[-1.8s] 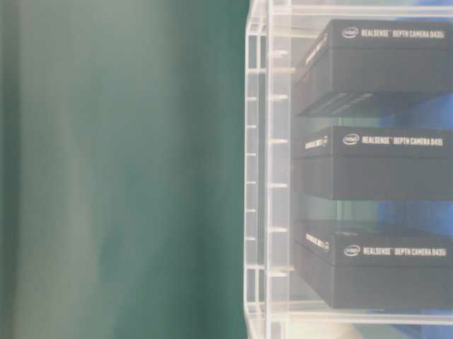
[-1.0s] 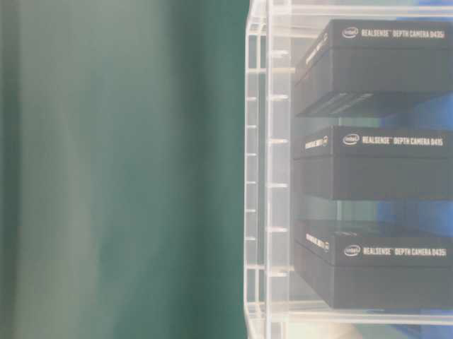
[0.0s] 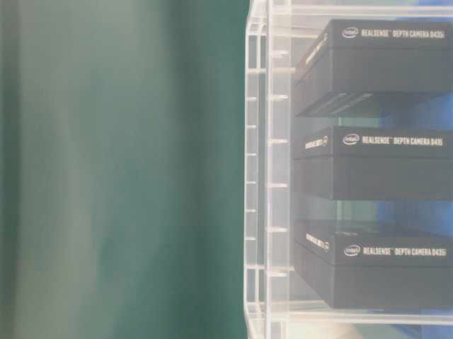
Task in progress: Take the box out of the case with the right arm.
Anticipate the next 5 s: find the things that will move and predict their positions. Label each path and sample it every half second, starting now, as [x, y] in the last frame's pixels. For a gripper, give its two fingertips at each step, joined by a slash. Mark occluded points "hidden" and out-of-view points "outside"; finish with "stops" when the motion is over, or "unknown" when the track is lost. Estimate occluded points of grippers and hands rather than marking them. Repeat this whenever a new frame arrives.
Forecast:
robot's right gripper: outside outside outside outside outside outside outside outside [190, 71]/outside [202, 183]/[210, 100] [211, 212]/[222, 129]

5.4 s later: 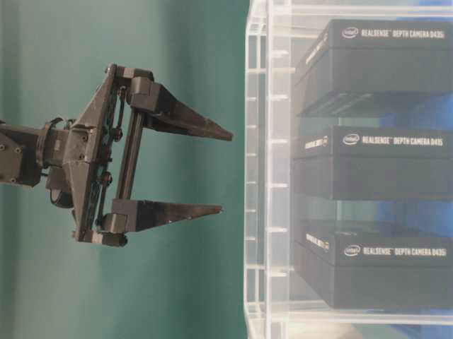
black RealSense D415 box: [373, 163] [373, 163] [373, 163] [373, 163] [373, 164] [373, 165] [373, 165] [373, 164] [343, 162] [299, 160] [233, 158]
robot's right gripper: [212, 215]/[224, 132] [217, 215]/[228, 133] [219, 211]/[228, 129] [235, 210]/[242, 128] [279, 206]/[283, 125] [331, 215]/[335, 132] [336, 216]/[340, 132] [338, 196]/[339, 136] [332, 193]/[333, 133] [234, 193]/[234, 134] [153, 193]/[156, 134]

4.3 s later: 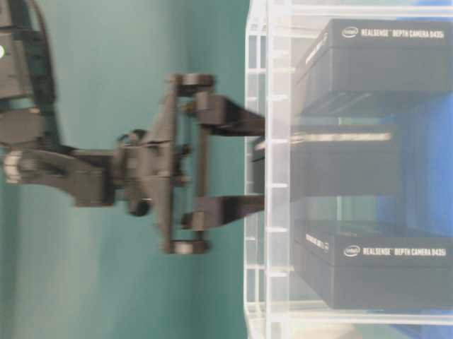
black RealSense D415 box: [325, 160] [259, 159] [194, 157] [161, 153] [160, 152] [160, 152] [159, 152] [150, 147] [129, 123] [104, 85] [102, 77]
robot's right gripper: [286, 195]/[286, 135] [180, 190]/[180, 130] [143, 195]/[146, 135] [144, 188]/[146, 127] [144, 188]/[146, 127] [144, 187]/[146, 127] [143, 189]/[144, 127] [134, 192]/[135, 120] [112, 185]/[114, 93] [84, 167]/[89, 51] [84, 166]/[89, 51]

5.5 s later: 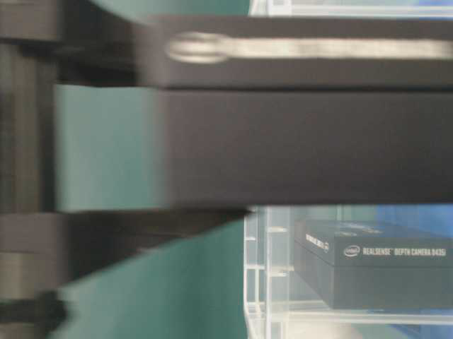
black RealSense D415 box: [309, 111] [432, 105] [439, 121] [444, 134] stops
robot's right gripper: [230, 200]/[230, 80] [439, 181]/[439, 63] outside outside [269, 190]/[277, 37] [260, 157]/[260, 10] outside outside outside outside outside

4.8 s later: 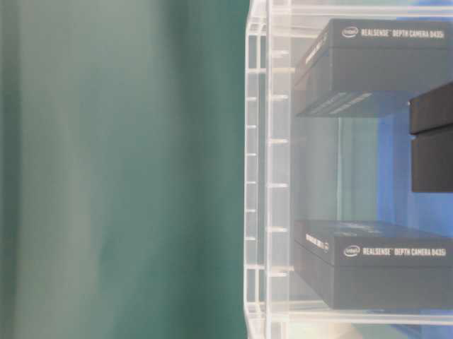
robot's right gripper: outside outside [200, 161]/[209, 80] [218, 282]/[232, 199] [231, 300]/[245, 217] [230, 297]/[244, 215] [230, 297]/[244, 215] [230, 298]/[244, 217] [230, 299]/[244, 217] [229, 299]/[244, 217] [250, 298]/[262, 216]

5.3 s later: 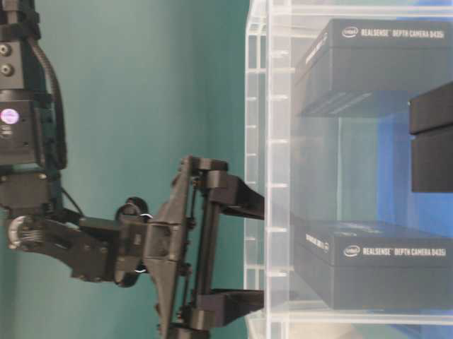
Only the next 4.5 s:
black RealSense D435i box: [372, 263] [372, 263] [372, 264] [373, 265] [370, 249] [277, 242] [196, 241] [179, 242] [163, 244] [163, 244]
robot's right gripper: [283, 299]/[292, 218] [325, 296]/[332, 216] [330, 297]/[338, 218] [334, 286]/[340, 224] [331, 274]/[334, 213] [234, 264]/[238, 203] [134, 263]/[144, 201] [120, 265]/[131, 202] stops

